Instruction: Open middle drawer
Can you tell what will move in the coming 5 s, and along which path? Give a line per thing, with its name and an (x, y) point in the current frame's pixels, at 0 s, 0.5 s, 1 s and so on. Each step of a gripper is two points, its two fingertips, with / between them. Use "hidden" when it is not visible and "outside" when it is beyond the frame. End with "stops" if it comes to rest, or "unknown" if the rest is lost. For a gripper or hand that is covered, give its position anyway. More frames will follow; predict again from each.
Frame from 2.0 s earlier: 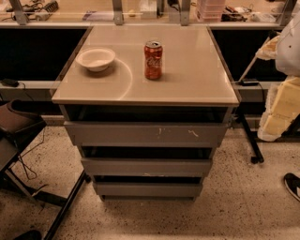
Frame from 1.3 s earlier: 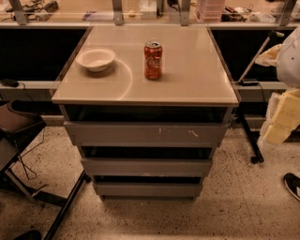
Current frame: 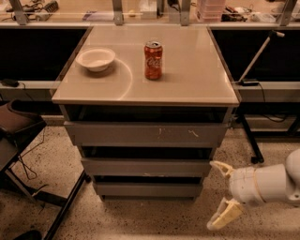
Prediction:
robot gripper: (210, 163)/(209, 227) (201, 164)/(195, 220) (190, 166)/(179, 220) (177, 163)/(159, 214) (170, 153)/(149, 201) (173, 149)/(150, 195) (180, 143)/(156, 187) (180, 146)/(157, 189) (179, 155)/(156, 195) (180, 158)/(156, 195) (182, 151)/(156, 187)

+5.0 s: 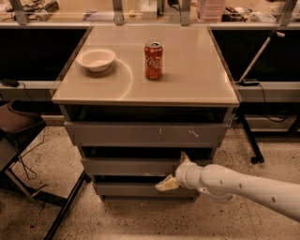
robot gripper: (182, 151)/(156, 187) (185, 146)/(157, 178) (183, 146)/(153, 177) (183, 146)/(153, 178) (182, 146)/(153, 179) (175, 148)/(148, 182) (171, 150)/(146, 185) (176, 148)/(150, 180) (175, 149)/(153, 175) (170, 151)/(156, 169) (167, 153)/(157, 167)

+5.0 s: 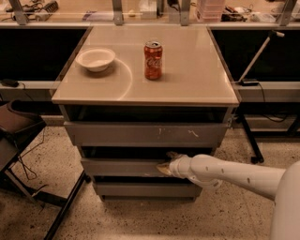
gray middle drawer: (147, 165) (146, 165) (146, 165) (146, 168) (145, 170) (146, 171) (147, 172) (147, 173) (147, 174) stops
robot gripper: (167, 153)/(157, 167) (164, 157)/(156, 168) (163, 159)/(156, 170) (162, 165)/(155, 176) (161, 169)/(154, 180) (162, 170)/(155, 182) (163, 172)/(156, 183) (163, 175)/(156, 186) (163, 178)/(156, 189) (163, 180)/(156, 192) (163, 181)/(156, 193)

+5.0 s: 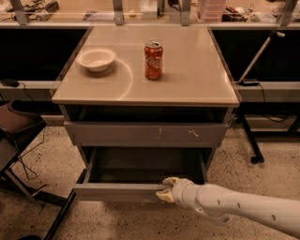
gray middle drawer: (146, 176) (146, 176) (146, 177) (146, 178) (146, 179) (146, 179) (146, 180) (146, 180) (146, 181) stops
robot gripper: (163, 181)/(156, 193) (163, 182)/(157, 194) (163, 184)/(157, 196) (164, 185)/(157, 197) (164, 186)/(157, 198) (164, 188)/(157, 199) (165, 189)/(157, 201) (165, 190)/(158, 202) (165, 191)/(159, 203) (166, 194)/(160, 206) (167, 196)/(160, 208)

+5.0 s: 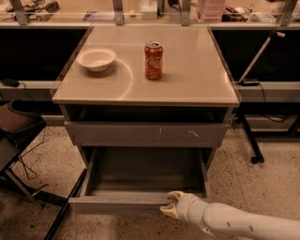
gray middle drawer: (146, 183) (146, 184) (146, 184) (146, 186) (146, 187) (145, 190) (146, 191) (146, 194) (146, 195) stops
robot gripper: (167, 196)/(160, 208) (167, 197)/(161, 210) (168, 198)/(161, 211) (167, 202)/(160, 215) (166, 204)/(159, 217) (166, 208)/(159, 221) (166, 210)/(159, 224) (166, 216)/(158, 230) (165, 220)/(158, 233) stops

